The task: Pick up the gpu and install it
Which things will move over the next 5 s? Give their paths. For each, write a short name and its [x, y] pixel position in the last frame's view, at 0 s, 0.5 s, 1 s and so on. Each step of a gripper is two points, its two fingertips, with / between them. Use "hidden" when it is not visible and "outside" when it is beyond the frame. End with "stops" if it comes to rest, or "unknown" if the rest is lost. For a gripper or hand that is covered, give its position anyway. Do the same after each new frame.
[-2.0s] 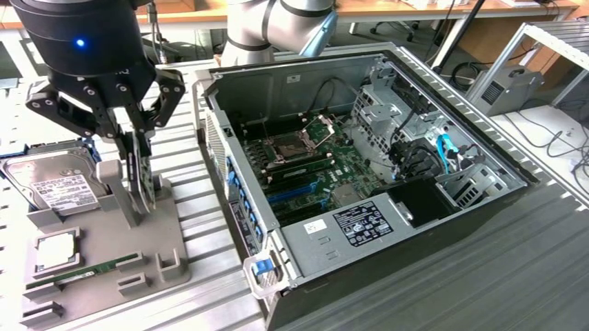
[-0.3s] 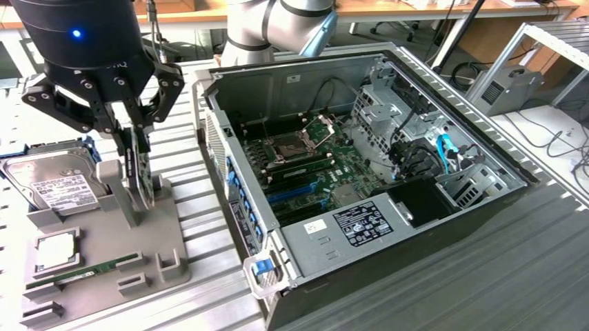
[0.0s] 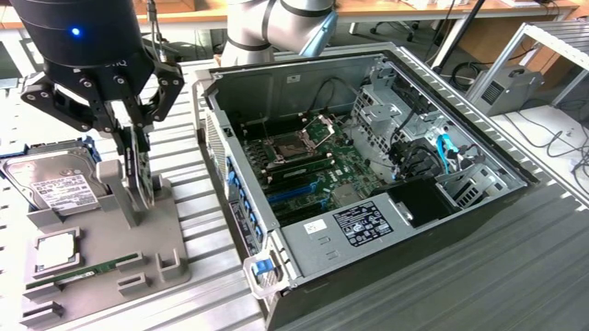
gripper: [144, 147]/[127, 149] [143, 146]/[127, 148] [143, 145]/[127, 147] [143, 144]/[126, 146] [142, 143]/[126, 145] [142, 141]/[125, 144] [141, 140]/[125, 142] [141, 138]/[124, 140] stops

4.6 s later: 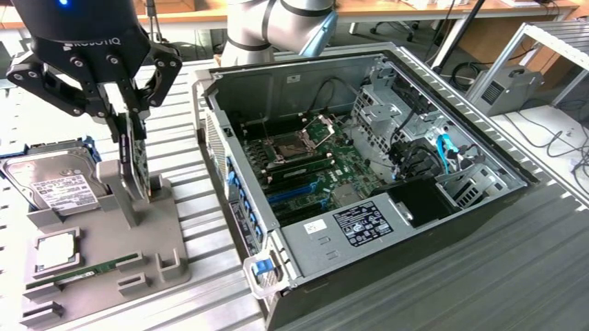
graphics card: [134, 155] [134, 154] [134, 153] [133, 152] [133, 151] [133, 150] [133, 149] [134, 148] [137, 147] [139, 146] [142, 145]

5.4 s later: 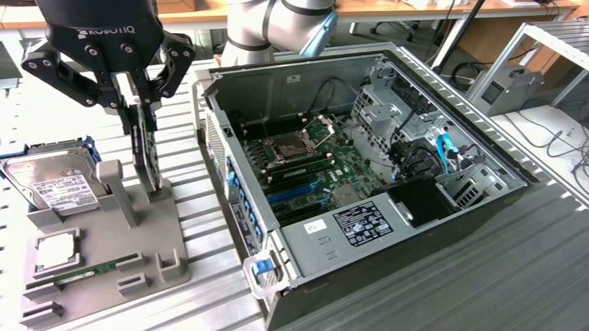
graphics card: [144, 144] [146, 143] [147, 142] [150, 141] [152, 140] [155, 139] [157, 138] [160, 137] [163, 136] [166, 135] [169, 134]
gripper: [150, 126]/[133, 129] [152, 126]/[135, 128] [155, 125]/[138, 128] [157, 125]/[140, 128] [160, 125]/[143, 127] [162, 124]/[145, 127] [164, 124]/[148, 126] [167, 123]/[150, 126] [169, 123]/[153, 125] [172, 122]/[156, 125] [175, 122]/[159, 124]

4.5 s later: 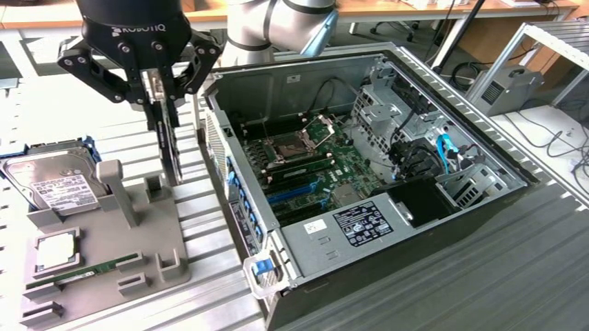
graphics card: [166, 135] [169, 134] [172, 133] [175, 132] [178, 131] [182, 130] [186, 130] [190, 129] [194, 128] [198, 128] [202, 127]
gripper: [172, 122]/[156, 125] [175, 122]/[159, 124] [178, 121]/[162, 124] [181, 121]/[165, 123] [184, 120]/[168, 123] [187, 120]/[171, 122] [191, 119]/[175, 121] [194, 118]/[179, 121] [200, 117]/[184, 120] [204, 117]/[189, 119] [207, 116]/[192, 118]

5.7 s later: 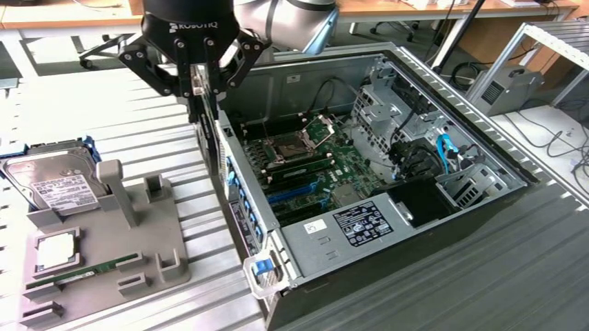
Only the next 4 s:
graphics card: [205, 126] [209, 125] [212, 125] [214, 124] [218, 124] [222, 123] [224, 123] [228, 122] [233, 121]
gripper: [211, 115]/[196, 118] [213, 115]/[199, 117] [217, 114]/[202, 117] [219, 114]/[205, 116] [222, 113]/[208, 116] [226, 113]/[212, 115] [229, 112]/[215, 114] [232, 112]/[218, 114] [236, 111]/[222, 113]

